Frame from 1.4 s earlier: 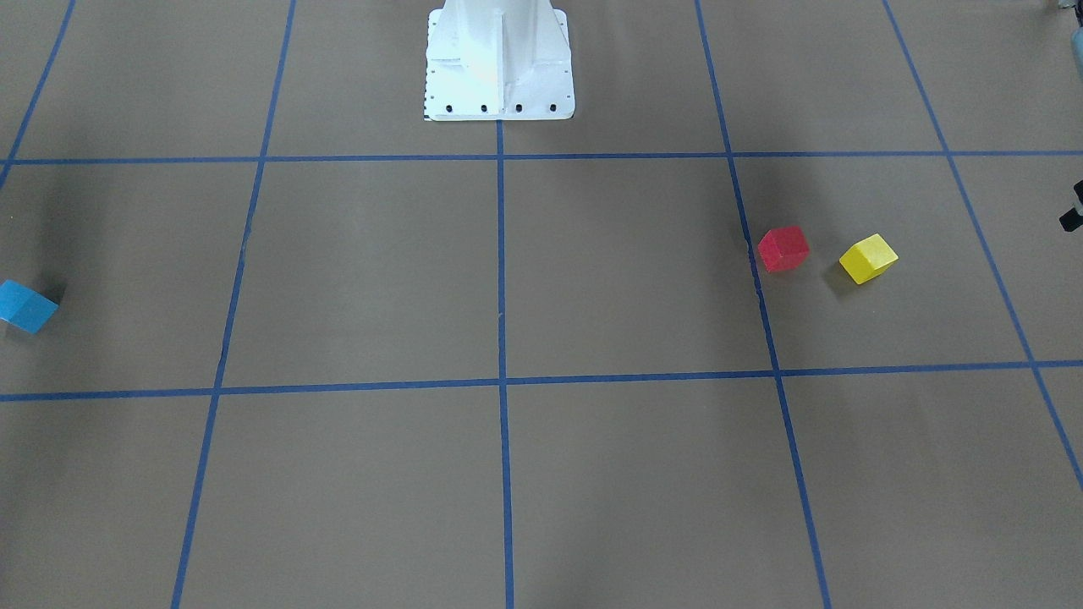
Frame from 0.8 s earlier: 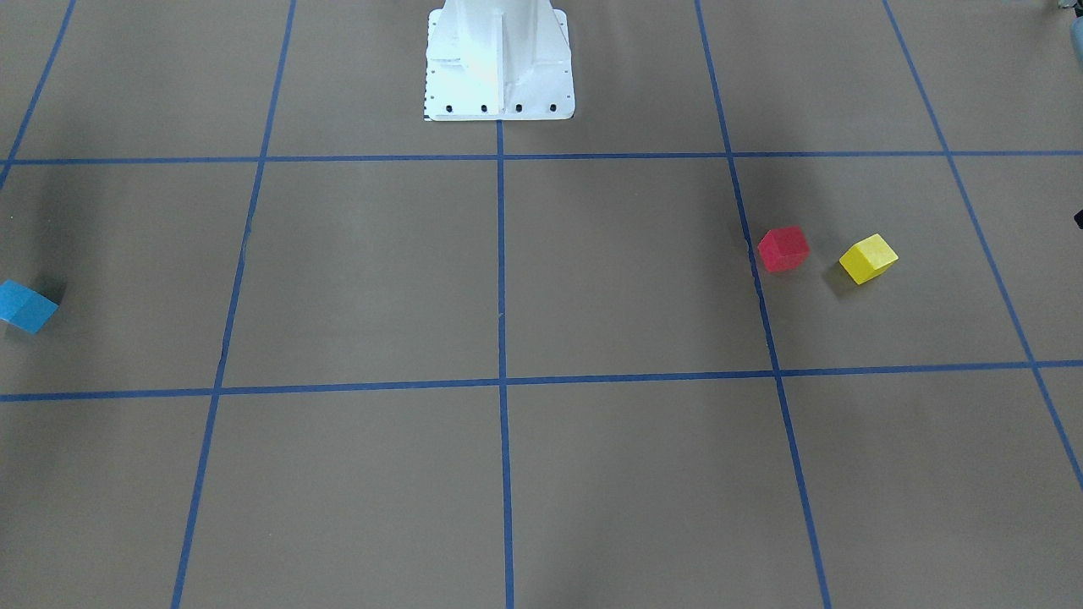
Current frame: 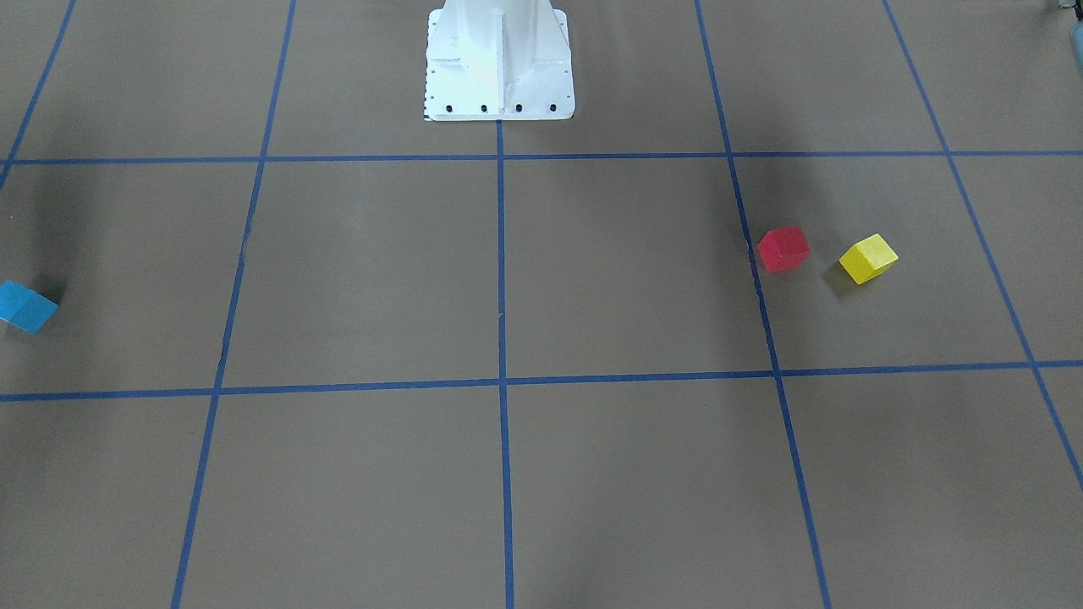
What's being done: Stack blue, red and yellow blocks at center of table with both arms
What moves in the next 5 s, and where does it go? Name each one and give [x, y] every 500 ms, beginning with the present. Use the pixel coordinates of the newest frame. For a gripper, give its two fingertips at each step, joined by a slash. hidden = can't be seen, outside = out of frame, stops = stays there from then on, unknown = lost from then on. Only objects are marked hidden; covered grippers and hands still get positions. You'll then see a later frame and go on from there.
blue block: [24, 306] [24, 306] [24, 306] [24, 306] [24, 306] [24, 306] [24, 306] [24, 308] [25, 310] [103, 311] [185, 312]
robot's left gripper: outside outside outside outside outside outside outside outside outside outside outside/[1070, 202]
robot's right gripper: outside outside outside outside outside [21, 297]/outside [34, 307]/outside [48, 315]/outside [56, 317]/[10, 302] [70, 324]/[40, 315] [213, 315]/[182, 306]

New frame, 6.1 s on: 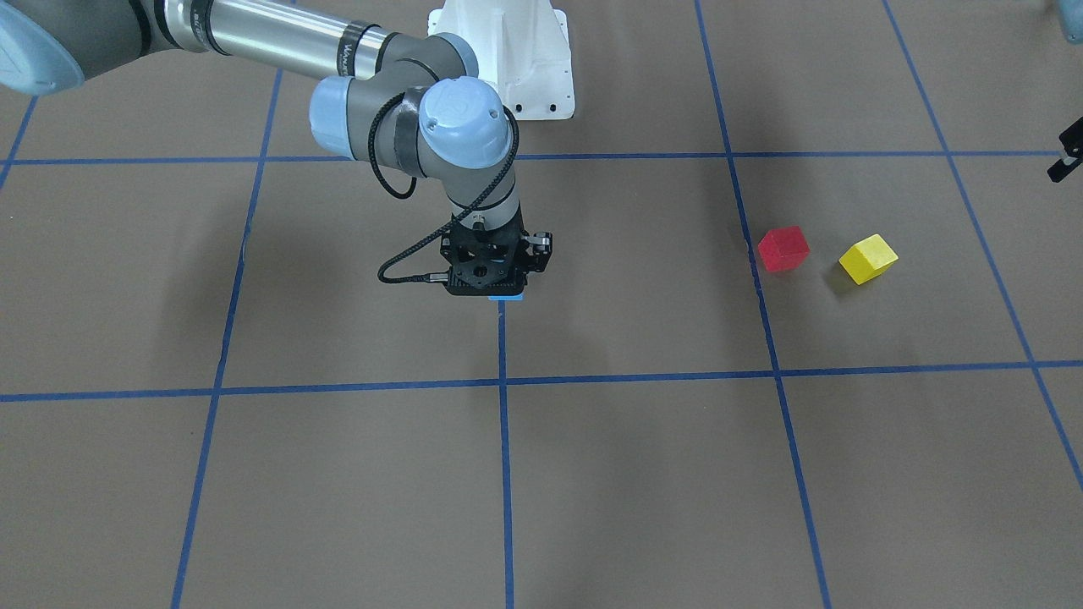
robot's left gripper: outside/[1054, 178] outside/[1053, 175] outside/[1053, 175] outside/[1052, 175] outside/[1052, 175] outside/[1052, 175] outside/[1048, 185] [981, 240]/[925, 239] [834, 253]/[782, 259] [810, 239]/[759, 248] [814, 233]/[763, 242]
robot's right gripper: [522, 281]/[488, 281] [520, 296]/[487, 297] [514, 303]/[481, 302] [514, 302]/[482, 302] [516, 303]/[484, 303] [519, 303]/[484, 304] [532, 297]/[474, 298] [483, 281]/[424, 284] [422, 275]/[363, 278] [412, 275]/[352, 278] [411, 275]/[352, 278]

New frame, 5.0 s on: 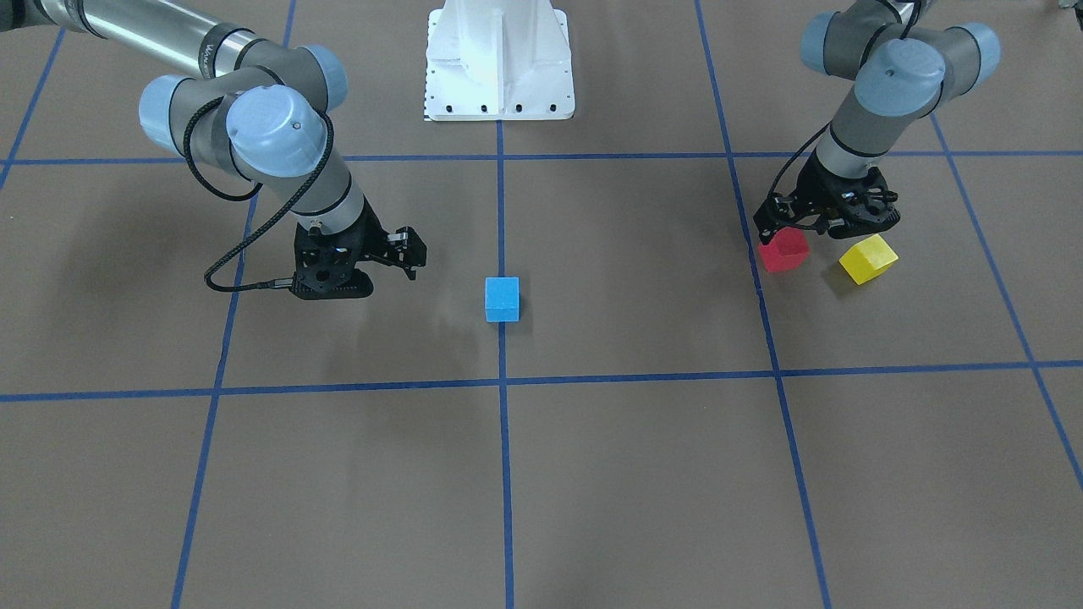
red block: [783, 249] [783, 249] [783, 249] [772, 255] [748, 267] [662, 276] [570, 283] [510, 288] stops
robot's left gripper: [815, 233]/[764, 242] [802, 234]/[752, 242] [797, 237]/[753, 244] [796, 240]/[754, 247] [763, 257]/[733, 261] [649, 267]/[614, 269] [545, 282]/[508, 280] [527, 284]/[492, 281] stops
robot's right gripper: [411, 275]/[352, 278] [412, 275]/[352, 278] [412, 274]/[352, 277] [413, 273]/[353, 276] [373, 268]/[311, 272] [271, 276]/[206, 282] [226, 281]/[158, 289] stops

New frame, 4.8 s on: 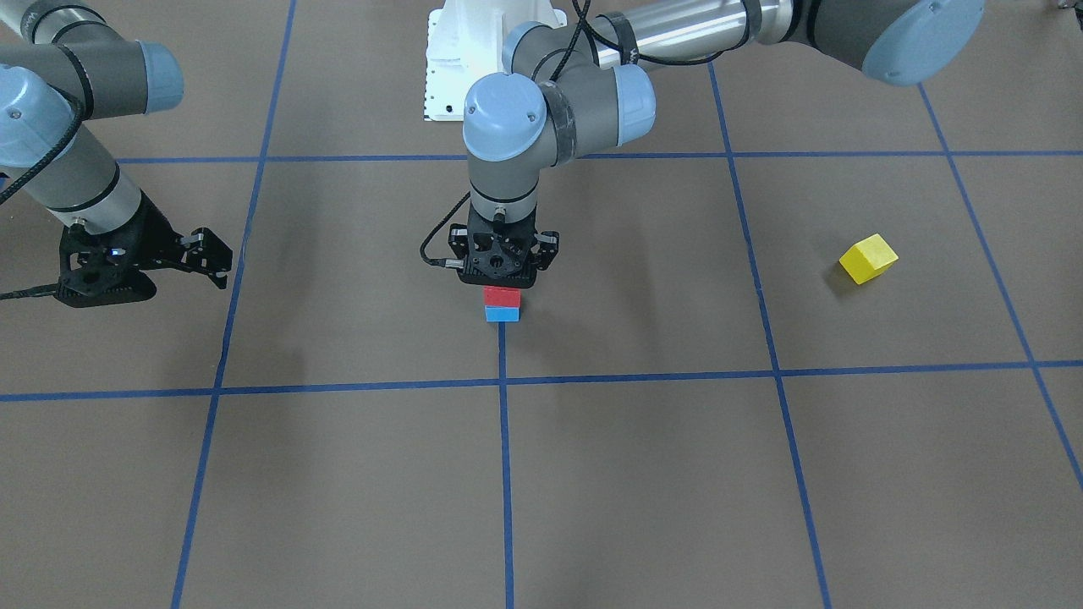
robot's left gripper: [521, 280]/[487, 276] [521, 279]/[487, 276] [521, 280]/[487, 277] [519, 279]/[485, 277] [517, 279]/[483, 277] [518, 280]/[484, 278] [519, 280]/[484, 278] [529, 274]/[469, 270] [610, 245]/[543, 237] [818, 244]/[753, 231] [919, 247]/[861, 244]

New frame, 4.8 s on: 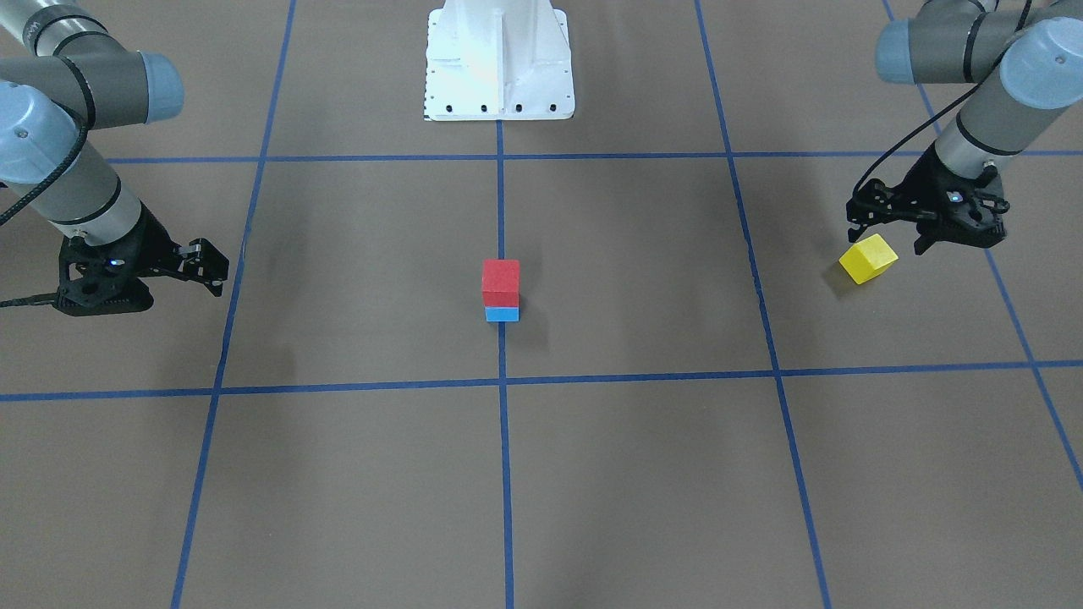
yellow block: [868, 259] [868, 259] [868, 259] [868, 259] [858, 261] [781, 258] [658, 250] [535, 242] [507, 250] [502, 262] [499, 270]
robot's left gripper: [912, 251]/[850, 240] [919, 241]/[870, 255] [915, 244]/[873, 265] [899, 247]/[857, 267] [879, 251]/[847, 265] [812, 247]/[785, 254] [651, 209]/[615, 213] [540, 226]/[502, 228] [523, 253]/[485, 254] [521, 263]/[483, 263] [518, 268]/[481, 268]

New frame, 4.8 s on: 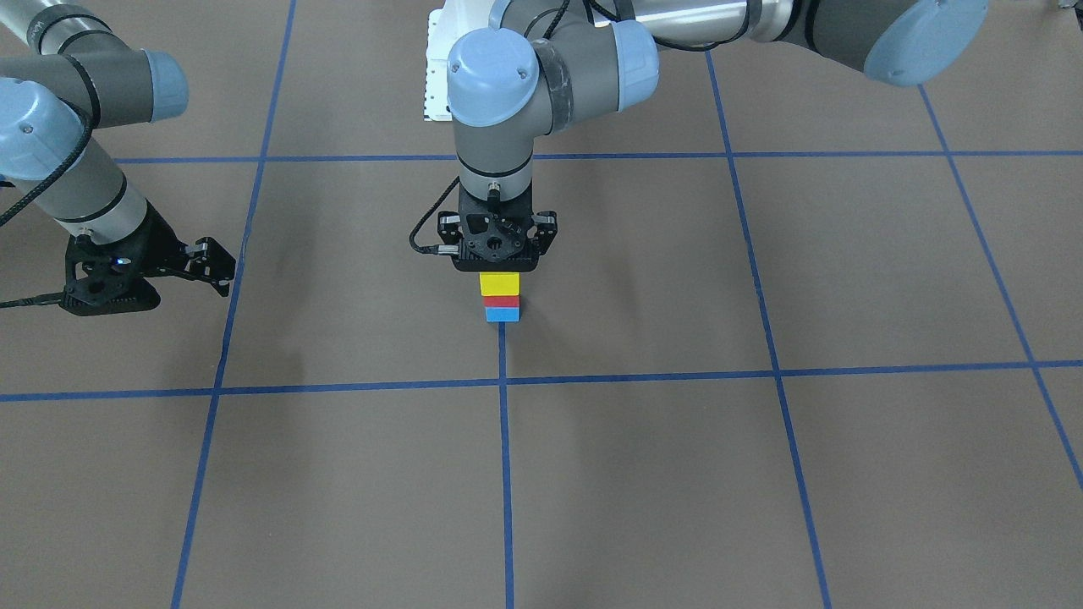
robot's left gripper: [518, 268]/[481, 268] [524, 265]/[472, 264] [542, 228]/[474, 226] [709, 182]/[638, 172] [972, 209]/[899, 195] outside/[1037, 208] outside stops
robot's right gripper: [226, 290]/[159, 296] [227, 291]/[159, 297] [223, 292]/[155, 298] [112, 299]/[37, 304] outside outside outside stops

